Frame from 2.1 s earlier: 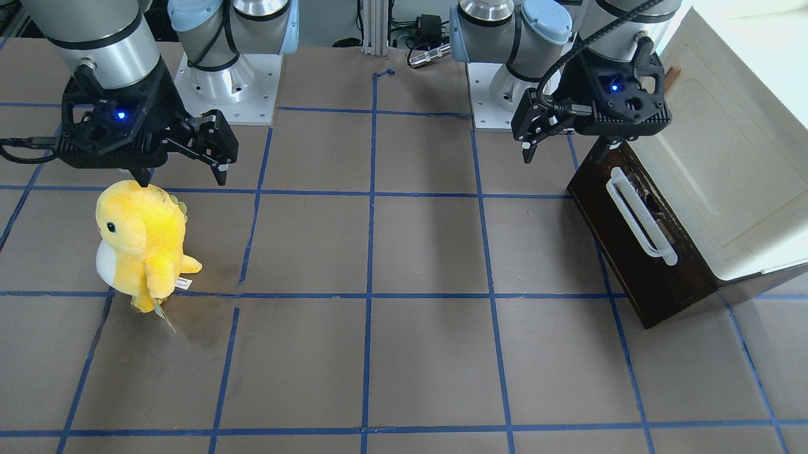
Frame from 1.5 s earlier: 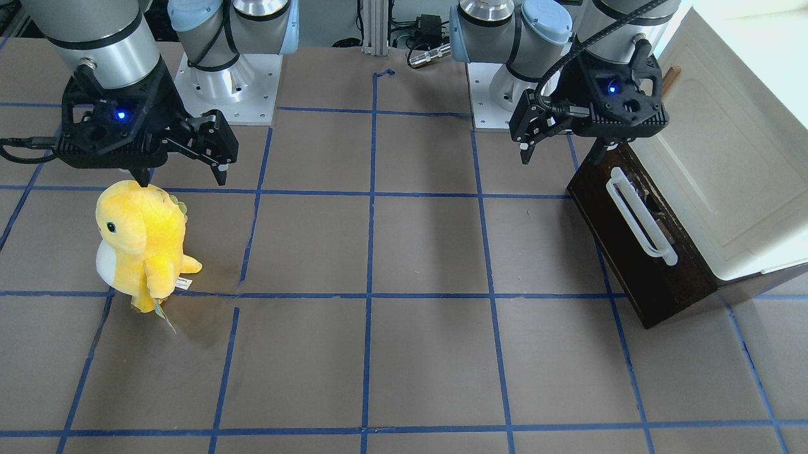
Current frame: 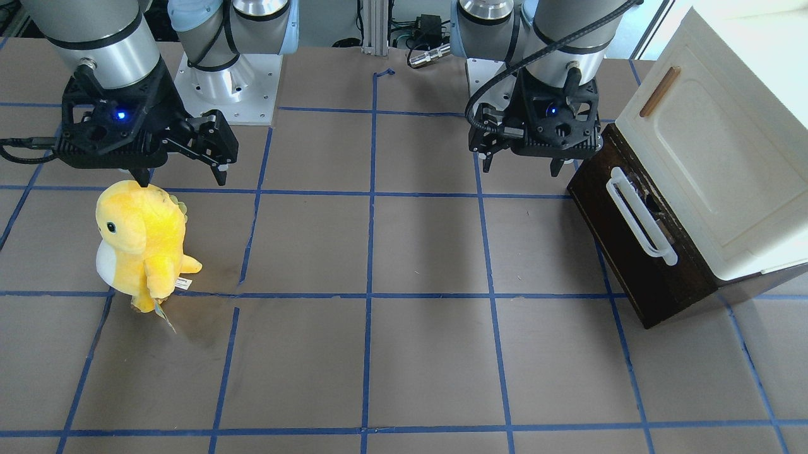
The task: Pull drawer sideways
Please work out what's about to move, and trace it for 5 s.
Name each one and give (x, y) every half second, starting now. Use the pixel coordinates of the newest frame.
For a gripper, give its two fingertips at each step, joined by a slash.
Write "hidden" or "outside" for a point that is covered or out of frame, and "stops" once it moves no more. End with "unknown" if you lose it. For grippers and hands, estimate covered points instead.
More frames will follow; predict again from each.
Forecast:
robot's left gripper: (553, 174)/(492, 173) (553, 194)/(498, 203) (582, 198)/(537, 210) (598, 204)/(563, 217) (630, 212)/(594, 223) (645, 213)/(610, 222) (644, 217)/(614, 224) (645, 215)/(620, 223) (645, 214)/(621, 223) (638, 216)/(629, 220) (637, 217)/(629, 220)

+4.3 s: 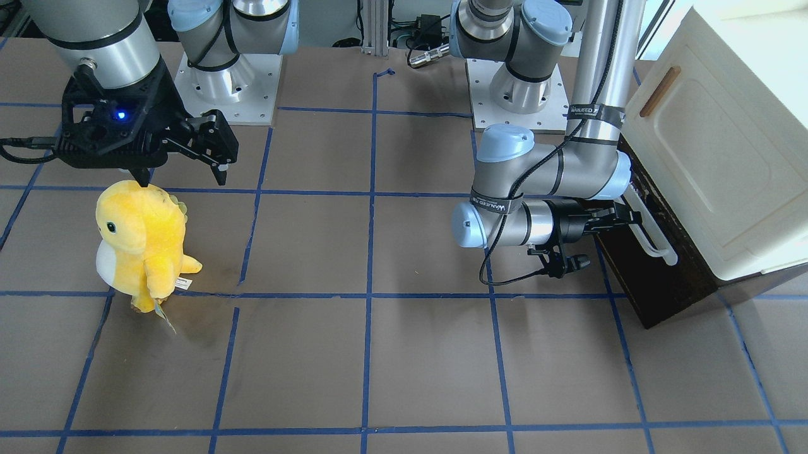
robot's left gripper: (641, 215)/(627, 220) (638, 216)/(629, 220) (637, 217)/(628, 220) (635, 216)/(626, 219) (629, 217)/(621, 220) (623, 218)/(615, 221) (618, 219)/(611, 222) (614, 222)/(606, 225) (611, 222)/(604, 225) (607, 224)/(599, 227) (601, 226)/(593, 229)

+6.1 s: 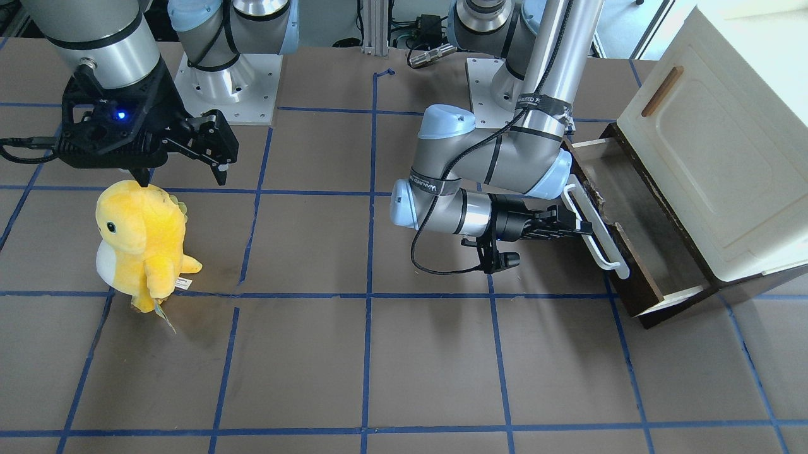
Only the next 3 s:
robot's left gripper: (591, 228)/(584, 231) (594, 226)/(579, 232) (597, 219)/(568, 232) (592, 201)/(548, 215) (581, 155)/(522, 165) (583, 128)/(520, 134) (591, 145)/(529, 145)

